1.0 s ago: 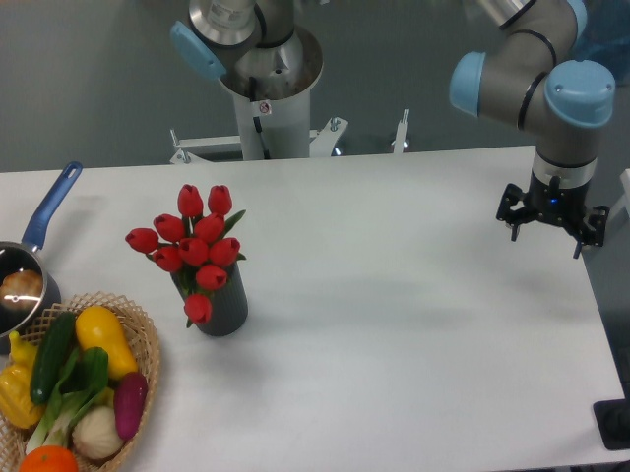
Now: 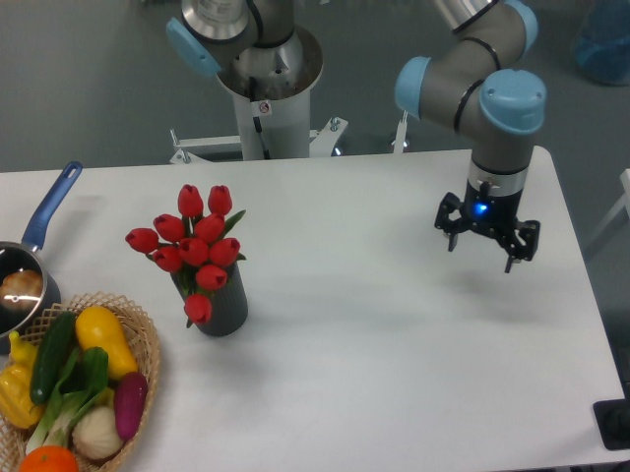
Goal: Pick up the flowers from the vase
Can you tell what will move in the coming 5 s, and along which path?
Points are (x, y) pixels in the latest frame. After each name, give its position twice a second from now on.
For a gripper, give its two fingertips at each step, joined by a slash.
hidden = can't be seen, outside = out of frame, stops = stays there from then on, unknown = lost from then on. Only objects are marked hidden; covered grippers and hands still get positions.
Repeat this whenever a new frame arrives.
red tulip bouquet: (193, 253) (193, 253) (193, 253) (193, 253) (193, 253) (193, 253) (193, 253) (192, 256) (190, 258) (189, 251) (184, 235)
gripper: (504, 267)/(452, 247) (484, 275)/(430, 255) (427, 298)/(376, 271) (381, 307)/(331, 273) (329, 301)/(282, 261) (278, 278)/(235, 234) (251, 271)/(211, 224) (240, 274)/(202, 226) (216, 269)/(204, 252) (212, 254)/(212, 254) (209, 239)/(209, 239)

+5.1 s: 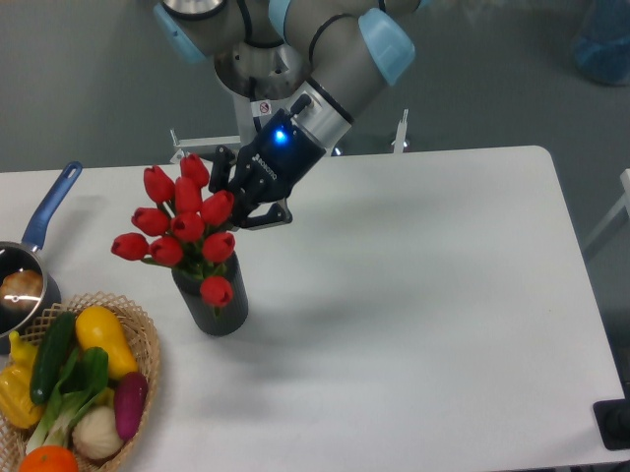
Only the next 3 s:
red tulip bouquet: (183, 231) (175, 202) (174, 173) (198, 155) (297, 165) (413, 220) (481, 241)
gripper: (208, 236)/(208, 236) (196, 211)/(196, 211) (194, 181)/(194, 181) (210, 162)/(210, 162) (309, 169)/(309, 169) (424, 220)/(424, 220) (498, 229)/(498, 229)

